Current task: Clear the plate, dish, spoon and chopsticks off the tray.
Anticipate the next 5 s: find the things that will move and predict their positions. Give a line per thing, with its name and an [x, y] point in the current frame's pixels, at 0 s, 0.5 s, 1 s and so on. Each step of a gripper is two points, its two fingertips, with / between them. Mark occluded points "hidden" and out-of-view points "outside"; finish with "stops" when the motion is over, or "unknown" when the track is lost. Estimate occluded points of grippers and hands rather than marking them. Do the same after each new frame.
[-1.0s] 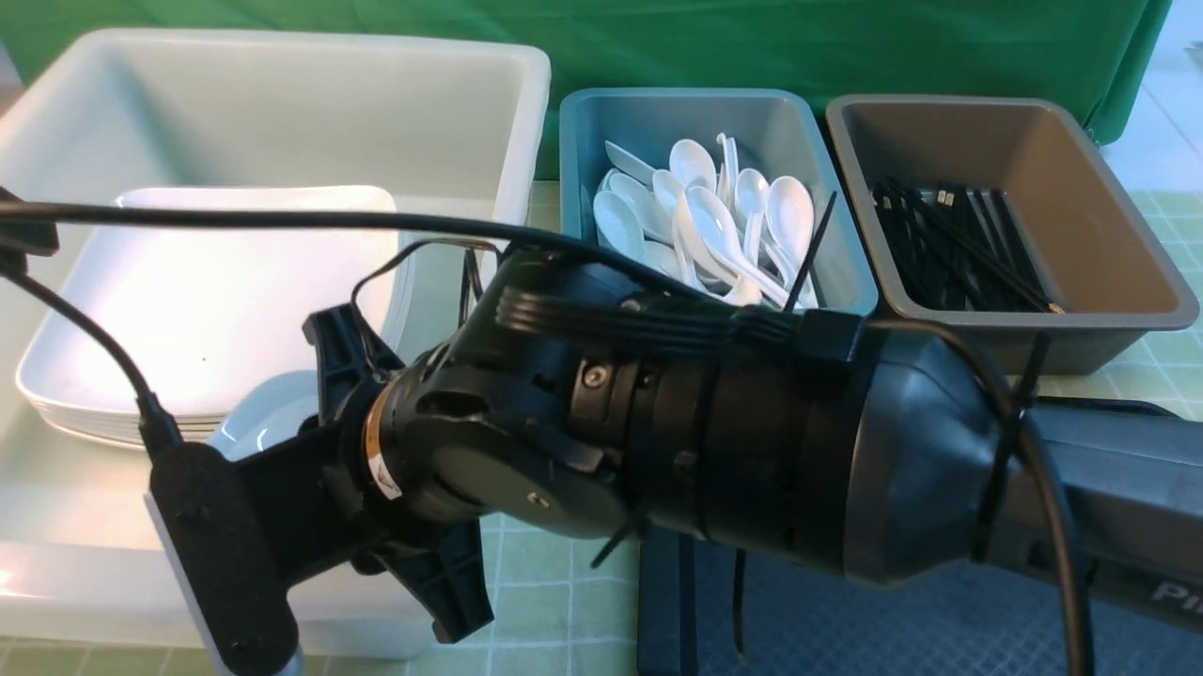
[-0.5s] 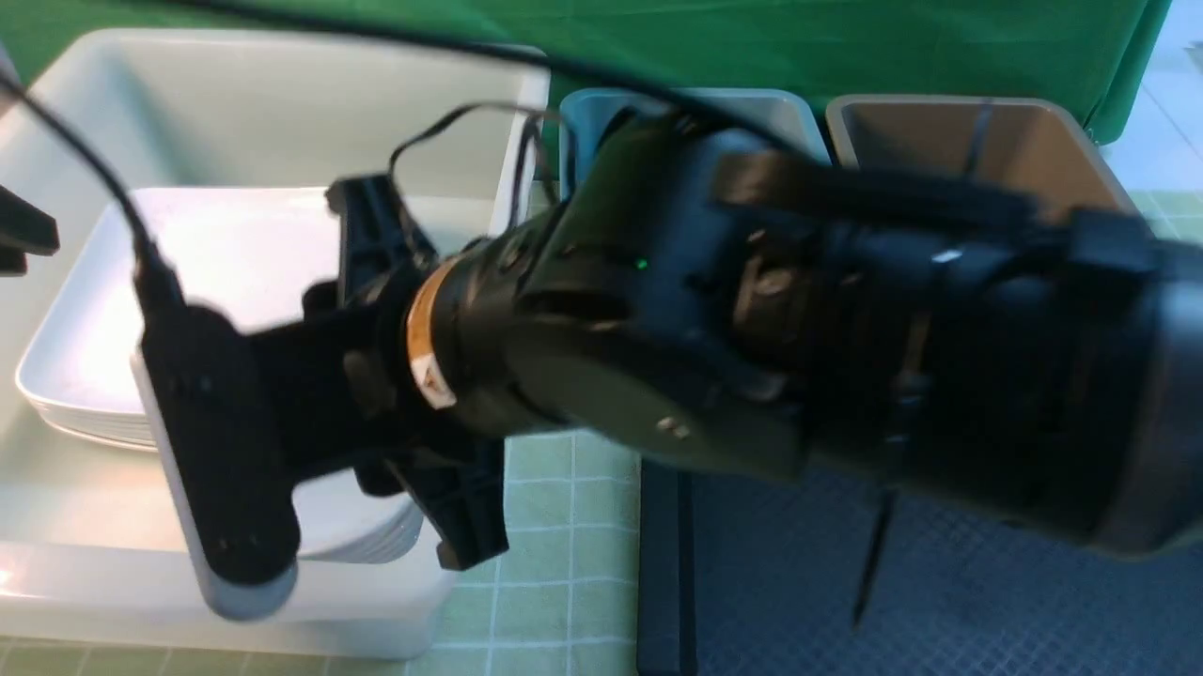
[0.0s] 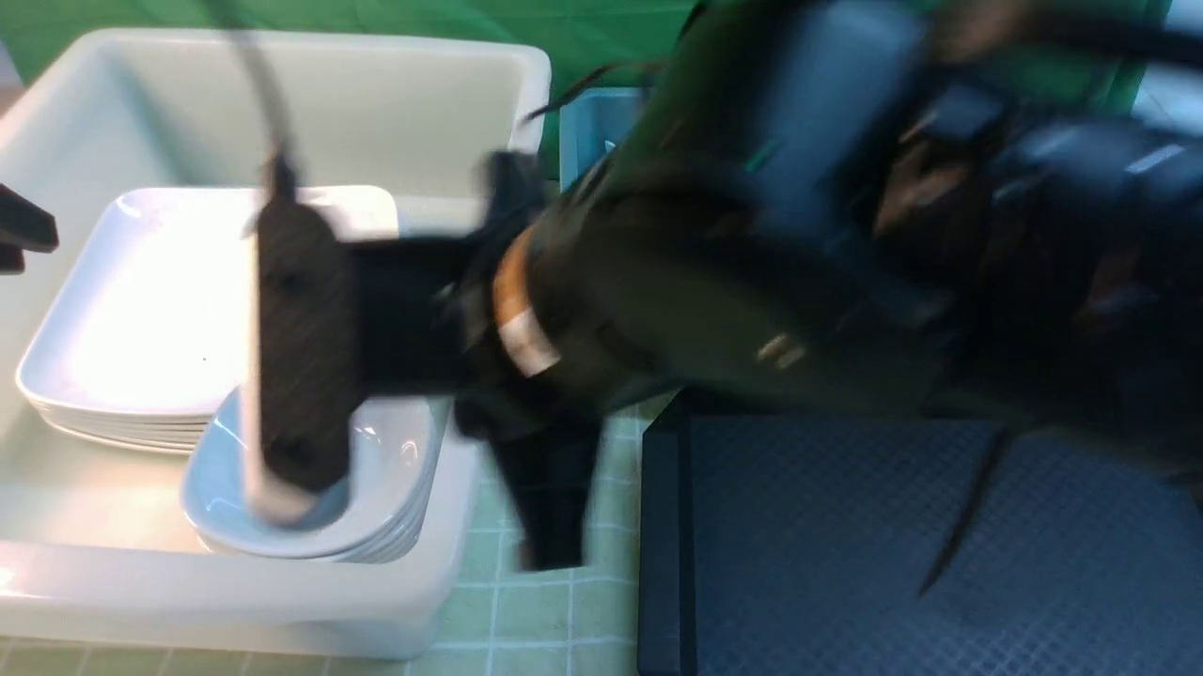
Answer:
robot's left gripper: [19, 251]/[46, 229] [70, 242]/[96, 221] [278, 266]/[278, 266] [292, 265]/[293, 265] [292, 265]/[292, 265] [291, 263]/[292, 263] [291, 263]/[292, 262] [287, 258]/[288, 258] [280, 277]/[281, 277] [277, 324]/[277, 324] [212, 240]/[212, 240]
robot's right gripper: [473, 396]/[472, 381] [1048, 13]/[1049, 12] outside [1018, 534]/[1019, 533] [1011, 545]/[1014, 537] [1007, 555]/[1015, 532] [1002, 568]/[1014, 534] outside outside outside outside

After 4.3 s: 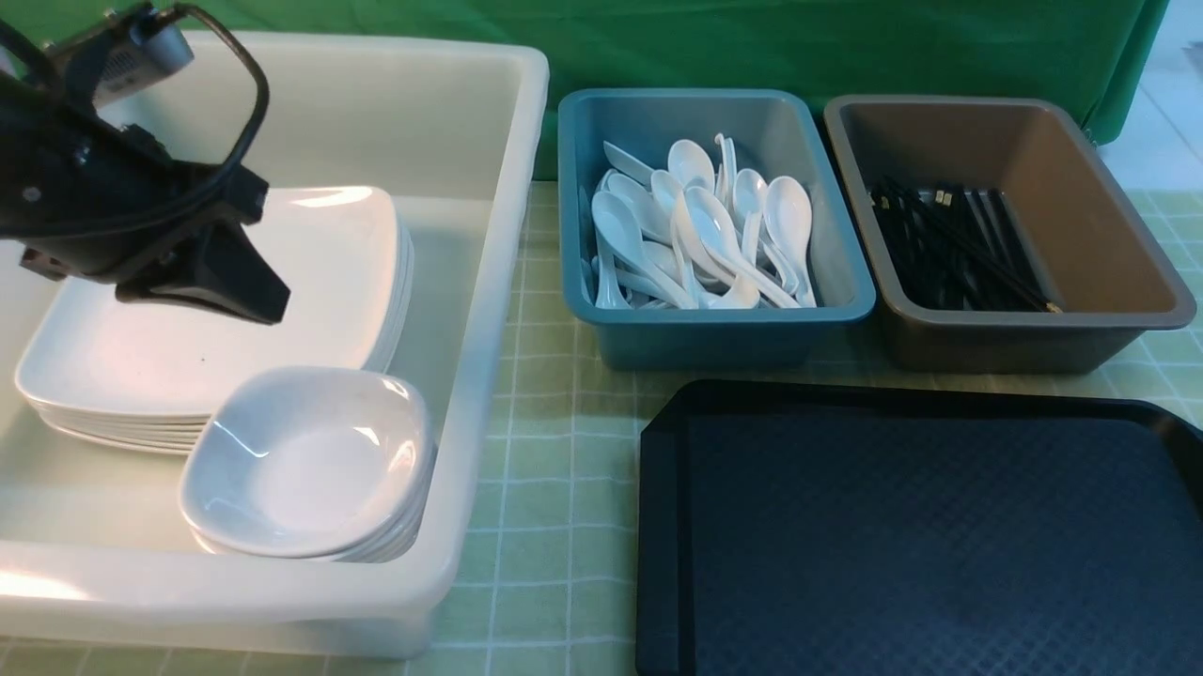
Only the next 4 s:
robot's left gripper: [277, 301]/[278, 301] [246, 277]/[247, 277] [158, 261]/[159, 261] [25, 251]/[26, 251] outside outside [1, 604]/[2, 604] stops

